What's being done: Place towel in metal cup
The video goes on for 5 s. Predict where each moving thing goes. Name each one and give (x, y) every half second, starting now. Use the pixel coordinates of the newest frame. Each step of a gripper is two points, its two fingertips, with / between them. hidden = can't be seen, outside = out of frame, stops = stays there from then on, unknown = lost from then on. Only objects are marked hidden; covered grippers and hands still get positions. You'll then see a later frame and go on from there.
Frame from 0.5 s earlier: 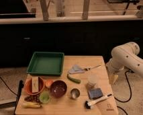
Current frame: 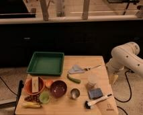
robot's right gripper: (111, 84)/(107, 67) (111, 84)/(107, 67) (111, 84)/(107, 67) (102, 82)/(97, 66) (97, 79)/(92, 65) (94, 78)/(89, 64) (92, 76)/(86, 63) (90, 75)/(83, 63) (88, 74)/(81, 62) (87, 73)/(79, 62) (86, 73)/(77, 62)

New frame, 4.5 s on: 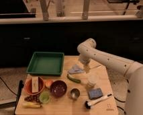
robot's right gripper: (87, 73)/(79, 62) (86, 73)/(77, 62) (85, 73)/(76, 63) (84, 74)/(75, 64) (84, 74)/(75, 65) (84, 74)/(75, 65) (84, 74)/(75, 66) (84, 74)/(76, 67) (81, 72)/(79, 70) (82, 69)/(81, 68) (84, 69)/(80, 66)

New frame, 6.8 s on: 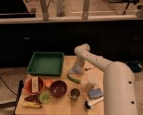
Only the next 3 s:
blue-grey towel: (76, 70) (75, 70) (75, 69) (75, 66) (76, 65) (77, 64) (79, 65)
robot's right gripper: (83, 74)/(75, 66) (80, 72)/(77, 69) (79, 70)/(78, 70) (79, 67)/(79, 66) (80, 65)/(80, 64) (82, 64)/(81, 64) (84, 65)/(83, 64)

